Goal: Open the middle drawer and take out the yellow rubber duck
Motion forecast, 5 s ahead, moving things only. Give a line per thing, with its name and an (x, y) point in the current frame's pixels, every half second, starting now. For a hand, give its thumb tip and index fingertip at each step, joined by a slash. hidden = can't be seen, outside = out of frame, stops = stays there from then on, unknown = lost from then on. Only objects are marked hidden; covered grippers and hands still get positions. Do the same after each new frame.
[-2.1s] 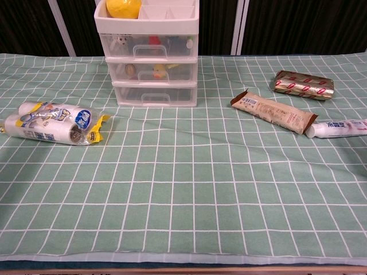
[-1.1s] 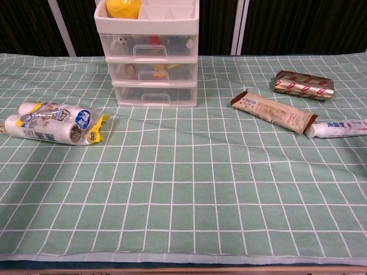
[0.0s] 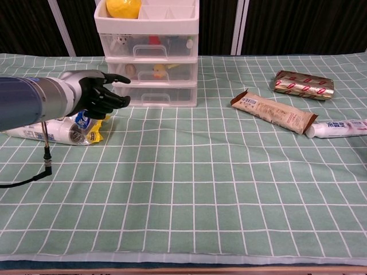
yellow rubber duck: (159, 72) (159, 72) (159, 72) (161, 72) (163, 72) (164, 75) (166, 78) (166, 78) (166, 78) (166, 78) (167, 83)
clear plastic middle drawer: (154, 67) (154, 67) (154, 67) (156, 67) (157, 67) (159, 70) (160, 73) (160, 73) (160, 73) (160, 73) (162, 78)
white plastic drawer cabinet: (150, 50) (150, 50) (150, 50) (152, 50) (154, 51) (155, 51) (157, 52) stops
silver and black robot hand: (128, 99)/(129, 81) (149, 96)/(146, 81) (162, 94)/(158, 80) (171, 93)/(167, 82) (173, 93)/(171, 83) (172, 95)/(172, 86) (165, 100)/(172, 92) (152, 89)/(161, 78) (136, 77)/(146, 66) (124, 81)/(133, 71) (126, 88)/(135, 83)

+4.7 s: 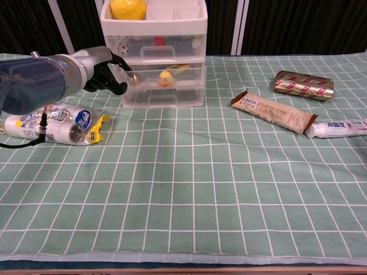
yellow rubber duck: (166, 78) (169, 86) (168, 94) (166, 102) (161, 107) (157, 109) stops
clear plastic middle drawer: (160, 73) (163, 81) (162, 88) (160, 95) (155, 99) (151, 101) stops
silver and black robot hand: (124, 85)/(132, 76) (127, 91)/(136, 88) (123, 98)/(134, 96) (118, 105)/(130, 104) (112, 110)/(124, 105) (115, 113)/(124, 92) (128, 91)/(147, 64) (131, 81)/(157, 64) (136, 96)/(166, 85) (139, 100)/(169, 91) (148, 106)/(175, 97)

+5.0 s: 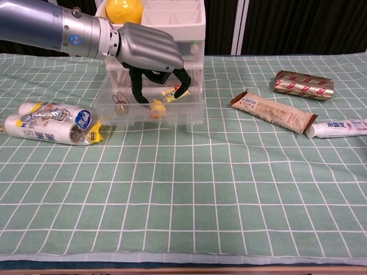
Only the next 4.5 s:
yellow rubber duck: (157, 109) (158, 109) (159, 108) (162, 100) (170, 80) (167, 84) (121, 144) (103, 178) (98, 192) (100, 191)
silver and black robot hand: (148, 106)/(175, 97) (146, 111)/(170, 104) (148, 109)/(169, 105) (152, 101)/(171, 97) (159, 84)/(179, 77) (155, 89)/(180, 80) (109, 147)/(134, 140) (91, 181)/(114, 173) (86, 184)/(117, 167) (86, 161)/(136, 128)

